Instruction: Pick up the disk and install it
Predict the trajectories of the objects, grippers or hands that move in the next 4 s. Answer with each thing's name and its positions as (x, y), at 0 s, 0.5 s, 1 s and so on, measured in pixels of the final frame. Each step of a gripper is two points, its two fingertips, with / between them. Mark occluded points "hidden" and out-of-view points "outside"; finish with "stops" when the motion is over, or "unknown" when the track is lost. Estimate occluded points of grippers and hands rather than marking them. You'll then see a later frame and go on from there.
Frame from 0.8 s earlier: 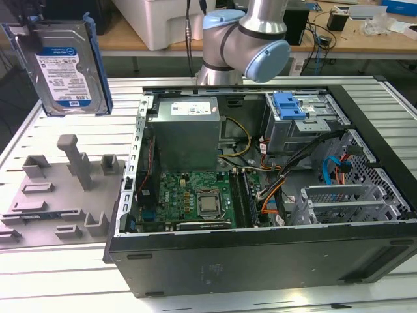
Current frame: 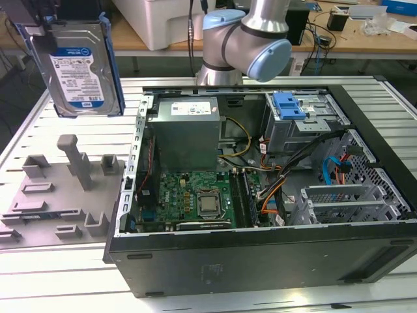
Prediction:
hard disk in blue caddy: (76, 68) (83, 71) (90, 74) (96, 77) (100, 81) (104, 85) (113, 88) (125, 90) (136, 92)
gripper: (54, 46)/(48, 54) (64, 46)/(59, 54) (69, 49)/(64, 57) (73, 53)/(68, 62) (76, 58)/(71, 67) (81, 61)/(75, 71) (92, 64)/(87, 74) (111, 66)/(107, 77) (117, 67)/(114, 77)

